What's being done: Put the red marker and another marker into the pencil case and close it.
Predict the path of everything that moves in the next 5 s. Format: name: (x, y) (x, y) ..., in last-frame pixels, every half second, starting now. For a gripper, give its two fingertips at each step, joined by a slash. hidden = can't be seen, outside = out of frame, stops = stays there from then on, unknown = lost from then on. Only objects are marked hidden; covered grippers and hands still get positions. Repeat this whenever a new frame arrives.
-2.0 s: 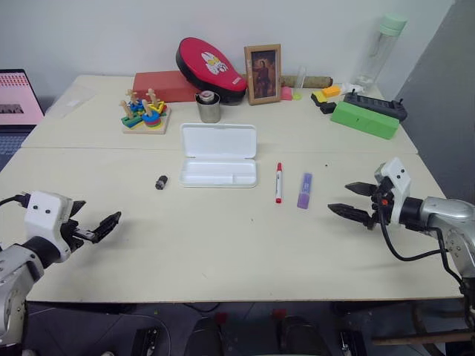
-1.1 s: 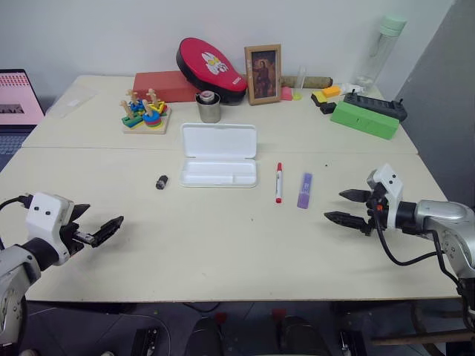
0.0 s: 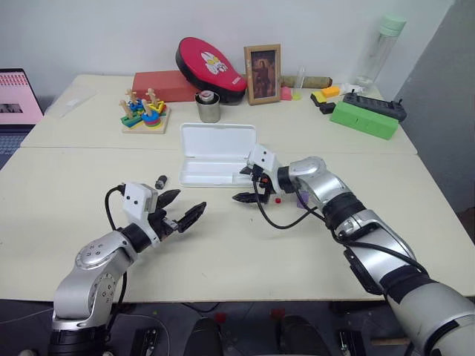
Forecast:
white pencil case: (219, 156) (218, 156) (216, 156) (214, 156) (206, 157) (211, 178) (216, 200) (214, 203) stops
left gripper: (180, 191)/(206, 202) (189, 178)/(212, 192) (199, 156)/(215, 177) (207, 182)/(213, 194) (207, 186)/(209, 191) (208, 208)/(210, 213) (209, 231)/(211, 236) (206, 236)/(208, 241) (209, 234)/(209, 240) (220, 198)/(227, 227) (232, 183)/(246, 212)
right gripper: (240, 172)/(232, 197) (249, 174)/(242, 200) (272, 163)/(263, 194) (284, 167)/(268, 197) (287, 162)/(270, 192) (289, 167)/(275, 199) (291, 171)/(279, 206) (290, 176)/(279, 211) (289, 179)/(278, 213) (290, 166)/(272, 191) (287, 177)/(268, 191)

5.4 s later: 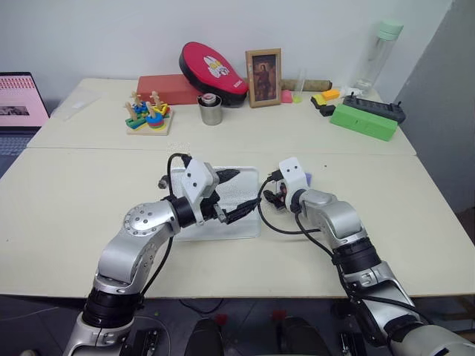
red and white marker: (279, 182) (282, 165) (267, 136) (218, 180) (210, 209) (213, 211) (213, 212) (213, 211) (215, 210) (211, 212) hidden
purple highlighter: (304, 190) (304, 190) (301, 189) hidden (301, 191) (303, 191) (302, 190) (301, 190) (297, 188) (286, 123) (205, 194)
left gripper: (240, 171)/(261, 200) (240, 170)/(260, 198) (215, 184)/(237, 210) (161, 220)/(186, 240) (149, 227)/(177, 246) (167, 216)/(192, 237) (217, 198)/(239, 223) (239, 191)/(258, 219) (240, 190)/(260, 219) (215, 200)/(236, 225) (141, 242)/(170, 255)
right gripper: (284, 186)/(264, 192) (289, 172)/(278, 175) (278, 144)/(273, 149) (231, 179)/(229, 187) (221, 205)/(220, 212) (228, 180)/(223, 206) (294, 164)/(273, 180) (312, 188)/(288, 192) (304, 194)/(293, 197) (295, 137)/(287, 141) (220, 191)/(216, 204)

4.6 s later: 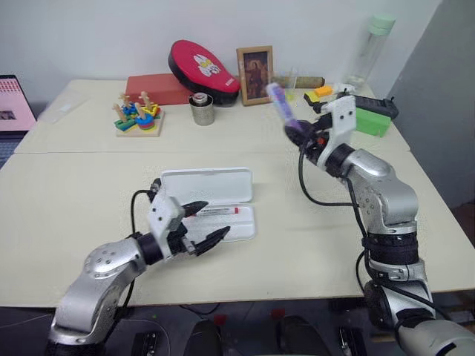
purple highlighter: (284, 108) (185, 215) (190, 222) (194, 229) (197, 232) (199, 231) (196, 233) (197, 232) stops
small black sharpener: (156, 185) (159, 183) (157, 185) (157, 185) (157, 185) (159, 183) (156, 185) (158, 184) (161, 183) (181, 192) (213, 208)
left gripper: (209, 202)/(230, 227) (124, 252)/(155, 263) (116, 244)/(150, 256) (121, 238)/(155, 249) (123, 230)/(157, 241) (103, 180)/(138, 184) (138, 186)/(163, 191) (145, 183)/(164, 187) (157, 183)/(165, 186) (177, 191)/(183, 195) (210, 206)/(213, 212)
right gripper: (293, 122)/(285, 128) (201, 208)/(199, 223) (203, 216)/(202, 228) (203, 220)/(202, 234) (206, 217)/(201, 243) (204, 144)/(192, 179) (220, 123)/(203, 155) (219, 120)/(200, 152) (218, 118)/(199, 150) (235, 130)/(217, 161) (262, 151)/(246, 182)

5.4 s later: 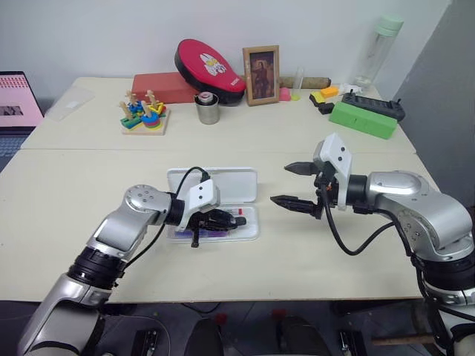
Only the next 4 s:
white pencil case: (213, 205) (213, 205) (213, 205) (210, 206) (212, 205) (213, 207) (211, 216) (211, 219) (211, 221)
left gripper: (235, 218)/(237, 225) (242, 220)/(244, 228) (245, 218)/(247, 236) (212, 182)/(227, 200) (172, 159)/(199, 173) (164, 161)/(192, 175) (168, 175)/(193, 192) (163, 182)/(187, 199) (154, 183)/(179, 198)
right gripper: (284, 168)/(270, 198) (282, 172)/(268, 203) (281, 175)/(267, 206) (262, 141)/(246, 168) (240, 130)/(229, 146) (232, 156)/(230, 160) (226, 181)/(224, 184) (229, 192)/(228, 195) (238, 180)/(237, 183)

